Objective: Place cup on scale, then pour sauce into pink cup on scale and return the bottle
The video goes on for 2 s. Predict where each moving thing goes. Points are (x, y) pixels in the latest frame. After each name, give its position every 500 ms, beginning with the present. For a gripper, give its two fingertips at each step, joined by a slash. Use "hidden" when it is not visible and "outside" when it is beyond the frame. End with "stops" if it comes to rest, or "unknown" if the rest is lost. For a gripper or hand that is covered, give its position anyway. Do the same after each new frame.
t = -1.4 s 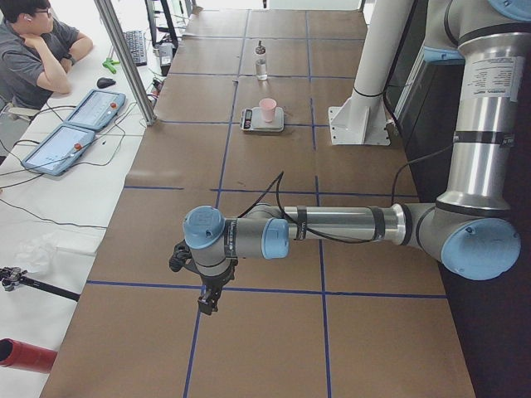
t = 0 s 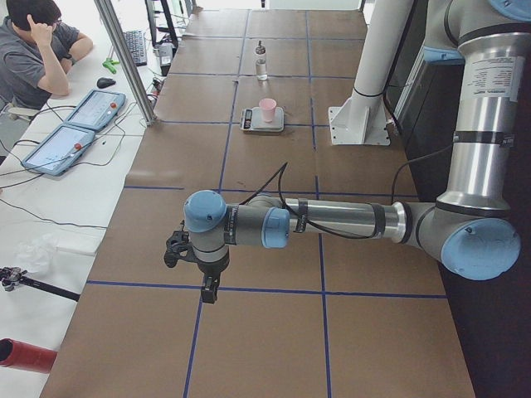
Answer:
robot's left gripper: (213, 298)/(221, 268) (217, 295)/(224, 265) (221, 291)/(228, 261) (223, 293)/(228, 262) (224, 295)/(228, 264)

